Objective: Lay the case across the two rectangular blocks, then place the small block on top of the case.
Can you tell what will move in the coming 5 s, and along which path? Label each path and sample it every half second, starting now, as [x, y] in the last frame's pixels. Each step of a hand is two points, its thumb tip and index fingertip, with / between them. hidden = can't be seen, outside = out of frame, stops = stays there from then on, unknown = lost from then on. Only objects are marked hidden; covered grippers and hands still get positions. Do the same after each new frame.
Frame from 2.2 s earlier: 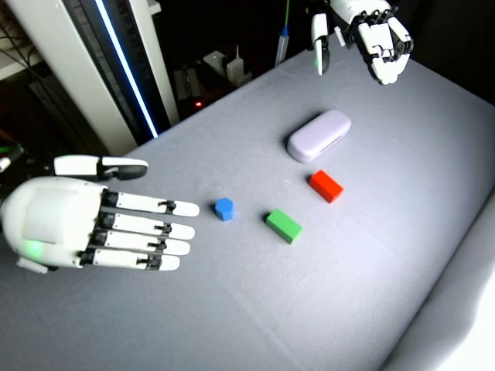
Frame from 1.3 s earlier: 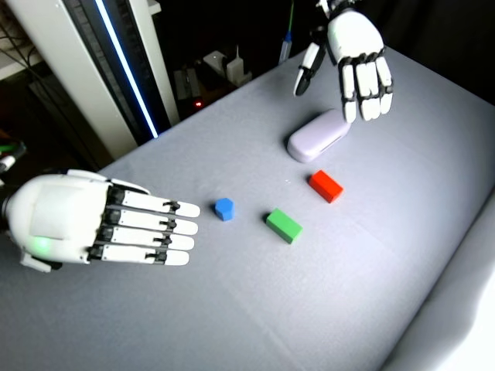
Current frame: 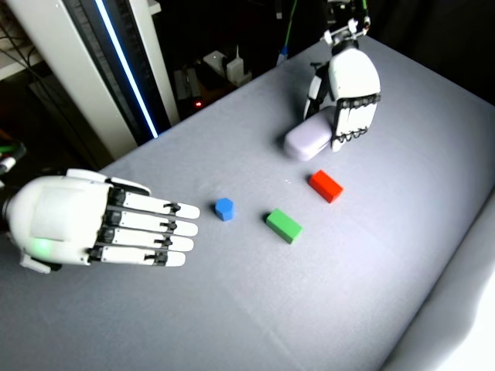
lavender glasses case: [316, 133] [316, 156] [316, 179] [307, 189] [302, 195] [305, 197] [308, 199] stops
left robot hand: [150, 195]/[199, 213] [151, 196]/[200, 213] [152, 196]/[200, 213] [153, 196]/[202, 212] [153, 196]/[202, 212] [153, 196]/[202, 212] [153, 196]/[202, 212] [166, 196]/[214, 205] [188, 194]/[234, 194] [207, 196]/[249, 189] [211, 203]/[241, 201]
right robot hand: [307, 120]/[336, 150] [309, 141]/[340, 176] [310, 162]/[343, 202] [303, 172]/[332, 213] [299, 177]/[328, 219] [300, 176]/[330, 219] [301, 175]/[331, 220] [306, 152]/[347, 184] [312, 114]/[371, 124] [318, 83]/[392, 75] [319, 84]/[392, 76]

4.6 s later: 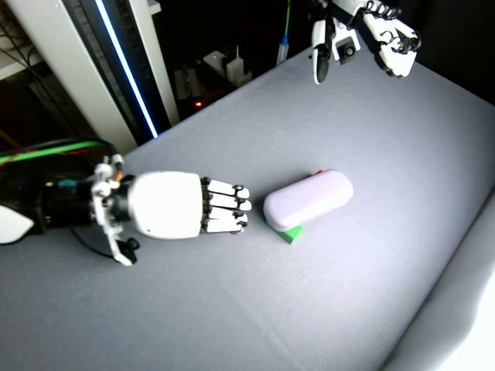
left robot hand: [207, 198]/[247, 193] [212, 205]/[240, 202] [214, 206]/[231, 205] [213, 207]/[231, 206] [212, 208]/[230, 207] [212, 208]/[230, 207] [213, 209]/[234, 208] [214, 208]/[235, 207] [215, 207]/[231, 206] [230, 198]/[249, 195] [260, 187]/[280, 184]
right robot hand: [319, 83]/[392, 75] [319, 84]/[391, 77] [320, 84]/[392, 77] [319, 84]/[392, 77] [317, 84]/[392, 78] [316, 84]/[391, 80] [315, 83]/[391, 80] [314, 83]/[390, 80] [313, 83]/[389, 82] stops

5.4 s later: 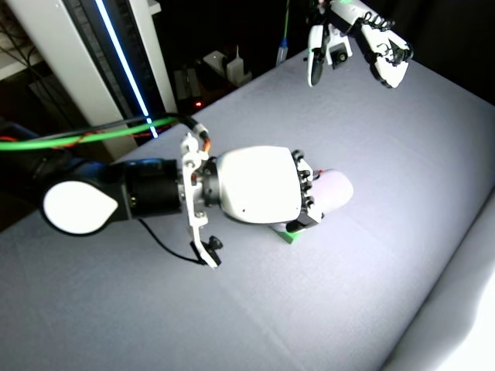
left robot hand: [285, 181]/[305, 178] [299, 184]/[316, 182] [300, 189]/[317, 187] [300, 191]/[317, 188] [300, 192]/[318, 190] [297, 195]/[322, 194] [294, 189]/[330, 185] [289, 187]/[334, 182] [283, 199]/[332, 196] [262, 197]/[312, 197] [226, 178]/[276, 180]
right robot hand: [312, 86]/[388, 87] [311, 87]/[386, 89] [311, 87]/[386, 90] [311, 87]/[385, 90] [310, 88]/[384, 90] [310, 88]/[383, 91] [310, 88]/[383, 91] [309, 87]/[384, 90] [309, 87]/[384, 89] [308, 75]/[387, 82] [306, 49]/[394, 70]

